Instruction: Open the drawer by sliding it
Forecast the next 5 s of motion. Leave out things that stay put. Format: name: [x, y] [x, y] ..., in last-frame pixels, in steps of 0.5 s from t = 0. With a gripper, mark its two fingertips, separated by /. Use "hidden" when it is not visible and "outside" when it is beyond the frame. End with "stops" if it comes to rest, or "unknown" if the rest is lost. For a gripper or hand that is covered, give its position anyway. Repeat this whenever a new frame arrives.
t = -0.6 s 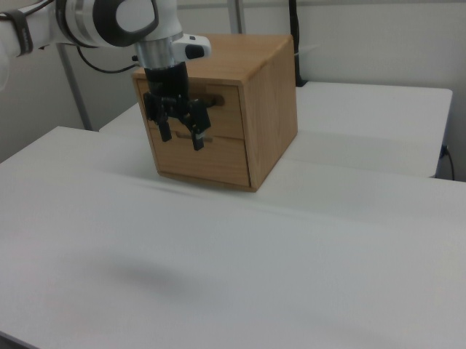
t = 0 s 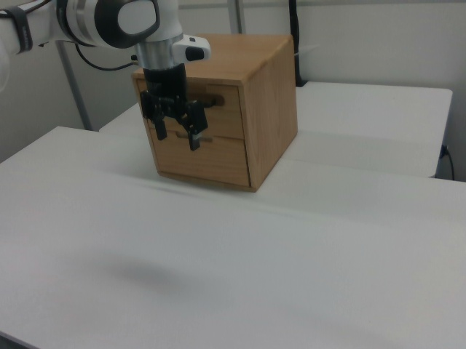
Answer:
wooden drawer with black handle: [208, 95] [208, 95] [208, 95] [208, 95] [208, 95] [208, 95] [208, 95] [206, 97] [189, 114] [173, 132] [169, 134]
gripper: [195, 148]/[165, 139] [194, 148]/[164, 139] [198, 143]/[169, 131] [191, 122]/[181, 98] [177, 113]/[181, 86] [182, 115]/[185, 94] [184, 110]/[184, 102] [181, 110]/[182, 105] [154, 134]/[154, 128] [135, 152]/[136, 147] [128, 166]/[126, 146]

